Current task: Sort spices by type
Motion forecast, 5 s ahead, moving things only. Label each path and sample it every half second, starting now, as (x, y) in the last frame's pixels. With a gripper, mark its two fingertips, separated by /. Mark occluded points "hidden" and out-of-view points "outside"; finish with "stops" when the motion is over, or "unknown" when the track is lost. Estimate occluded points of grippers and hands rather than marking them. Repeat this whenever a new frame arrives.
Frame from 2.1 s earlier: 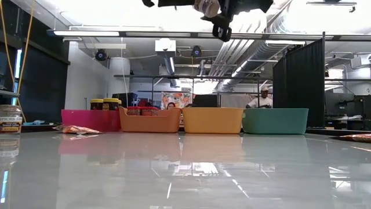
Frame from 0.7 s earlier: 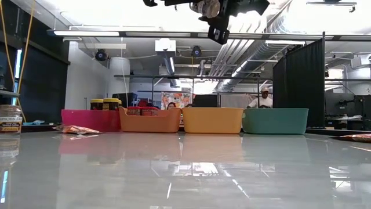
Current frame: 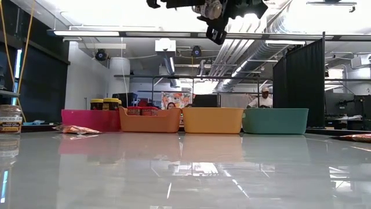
small glass spice jar: (208, 9) (212, 9) (200, 16) (189, 23) (178, 27) (166, 19) (169, 1) hidden hidden hidden hidden
robot's left gripper: (211, 1)/(204, 3) (209, 6)/(203, 11) (214, 4)/(208, 9) (211, 8)/(207, 10) (172, 30)/(168, 30) (165, 23)/(164, 15) (169, 2)/outside outside outside outside outside
robot's right gripper: outside/(201, 12) outside/(204, 11) outside/(205, 10) outside/(201, 12) (209, 1)/(205, 22) (192, 2)/(190, 15) outside outside outside outside outside

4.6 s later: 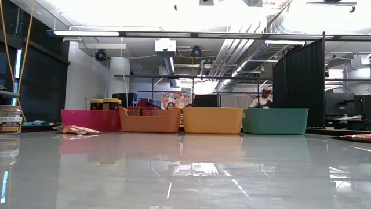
robot's left gripper: outside outside outside outside outside (153, 9)/outside (159, 19)/(158, 1) (160, 12)/outside (160, 13)/outside (160, 13)/outside (156, 11)/outside
robot's right gripper: outside outside outside outside outside (212, 29)/(215, 34) (274, 97)/(282, 99) (278, 113)/(287, 114) (279, 119)/(289, 119) (275, 119)/(290, 119) (271, 93)/(284, 96)

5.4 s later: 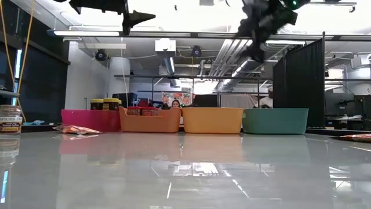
small glass spice jar: hidden hidden hidden hidden hidden hidden hidden (248, 48) (266, 75) (284, 101) hidden
robot's left gripper: (156, 16)/outside (159, 10)/outside (158, 6)/outside (158, 12)/outside (158, 15)/outside (158, 15)/outside (158, 16)/outside (156, 21)/(155, 2) (153, 31)/(157, 14) (151, 31)/(156, 19) (149, 32)/(153, 20)
robot's right gripper: (231, 40)/(234, 56) outside/(315, 17) outside outside outside outside outside (242, 54)/(248, 55) (273, 98)/(280, 97) (280, 109)/(289, 109) (283, 115)/(294, 114)

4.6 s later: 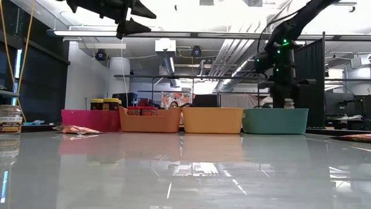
robot's left gripper: (151, 30)/(156, 18) (149, 32)/(153, 20) (149, 33)/(153, 20) (149, 33)/(153, 20) (148, 37)/(152, 24) (148, 38)/(151, 25) (147, 39)/(151, 25) (148, 37)/(152, 24) (146, 25)/(147, 8) (82, 56)/(91, 41) (27, 78)/(27, 78)
robot's right gripper: (282, 111)/(292, 110) (283, 115)/(295, 115) (283, 121)/(294, 121) (282, 115)/(293, 115) (283, 116)/(294, 115) (284, 120)/(295, 118) (285, 120)/(296, 118) (284, 120)/(298, 117) (269, 99)/(284, 100) (232, 75)/(245, 80) (220, 75)/(220, 76)

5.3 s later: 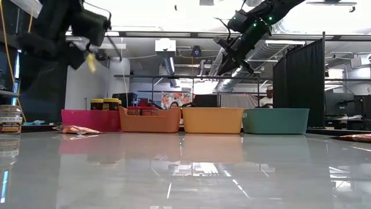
small glass spice jar: (9, 120) (9, 120) (16, 120) (74, 121) (187, 122) (203, 123) (203, 123) (203, 123) (203, 122) (206, 118) (239, 89)
robot's left gripper: (20, 89)/(20, 89) (10, 97)/(10, 97) (6, 104)/(6, 104) (76, 113)/(76, 113) (187, 113)/(187, 113) (189, 68)/(189, 68) (141, 28)/(141, 28) (131, 29)/(131, 29) stops
robot's right gripper: (218, 75)/(218, 75) (218, 75)/(218, 75) (218, 75)/(218, 75) (214, 65)/(214, 65) (216, 52)/(216, 52) (214, 26)/(214, 27) (195, 20)/(198, 39) (204, 81)/(201, 89) (200, 115)/(202, 117) (202, 121)/(204, 122) (230, 75)/(233, 76)

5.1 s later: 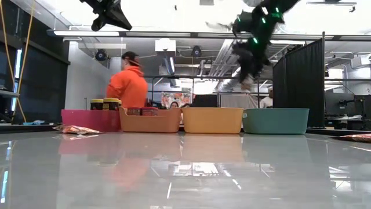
robot's left gripper: (130, 30)/(130, 30) (130, 30)/(130, 30) (130, 30)/(130, 30) (130, 30)/(130, 30) (124, 33)/(124, 33) outside outside outside outside outside outside
robot's right gripper: (241, 83)/(246, 84) (264, 107)/(274, 107) (265, 120)/(275, 119) (262, 119)/(275, 118) (239, 87)/(249, 89) (212, 82)/(212, 82) (214, 85)/(214, 85) stops

